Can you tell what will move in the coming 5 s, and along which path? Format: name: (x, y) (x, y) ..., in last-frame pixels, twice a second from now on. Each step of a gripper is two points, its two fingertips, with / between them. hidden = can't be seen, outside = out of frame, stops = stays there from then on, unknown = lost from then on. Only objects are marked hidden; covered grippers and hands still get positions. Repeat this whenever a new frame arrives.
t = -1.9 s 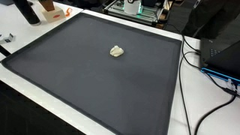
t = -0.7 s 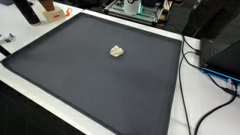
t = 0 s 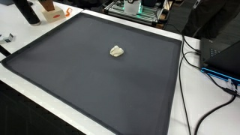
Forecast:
gripper: (116, 2)/(127, 1) (112, 18)/(115, 19) (110, 28)/(111, 33) (109, 33)/(108, 40) (105, 37)/(105, 46) (106, 39)/(109, 49) (110, 38)/(117, 49) (115, 38)/(126, 50) (120, 39)/(134, 50) (125, 40)/(139, 49) (127, 40)/(141, 46)

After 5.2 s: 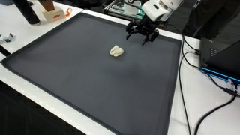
gripper: (127, 39)/(141, 44) (128, 37)/(142, 40) (128, 35)/(141, 37) (129, 32)/(143, 32) (126, 27)/(142, 26) (115, 17)/(135, 17) (109, 6)/(131, 8) (110, 5)/(132, 6) (109, 16)/(128, 19) (108, 35)/(124, 39) (110, 42)/(124, 47)

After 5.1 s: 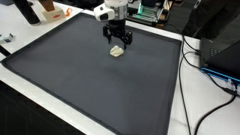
gripper: (111, 44)/(125, 48) (111, 47)/(125, 51) (113, 50)/(122, 53) (116, 52)/(119, 53) (116, 52)/(118, 53) (116, 52)/(119, 53) (114, 51)/(123, 54) (112, 49)/(126, 53) (114, 43)/(130, 47) (116, 25)/(135, 28) (110, 17)/(125, 16)

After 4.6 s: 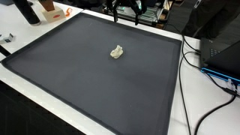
gripper: (116, 22)/(136, 24) (109, 17)/(122, 16) (106, 23)/(112, 23) (108, 31)/(109, 32) (108, 36)/(107, 40) (107, 40)/(105, 46) (106, 41)/(103, 50) (105, 41)/(104, 52) (103, 42)/(106, 54) (103, 44)/(110, 57) (108, 48)/(120, 60)

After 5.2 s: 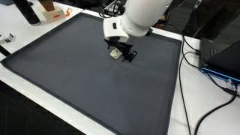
gripper: (109, 49)/(122, 60) (112, 53)/(127, 62) (119, 51)/(135, 58) (124, 46)/(140, 51) (125, 43)/(140, 47) (124, 43)/(139, 46) (123, 43)/(137, 46) (120, 43)/(135, 47) (120, 41)/(135, 46) (121, 40)/(137, 43) (122, 35)/(139, 32)

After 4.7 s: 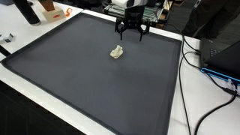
gripper: (122, 40)/(139, 41) (120, 32)/(137, 28) (118, 26)/(134, 19) (117, 20)/(132, 12) (117, 20)/(132, 12) (118, 37)/(130, 27) (119, 45)/(127, 34) (116, 51)/(124, 41) (114, 54)/(121, 44) (115, 55)/(121, 46) (116, 54)/(119, 50)

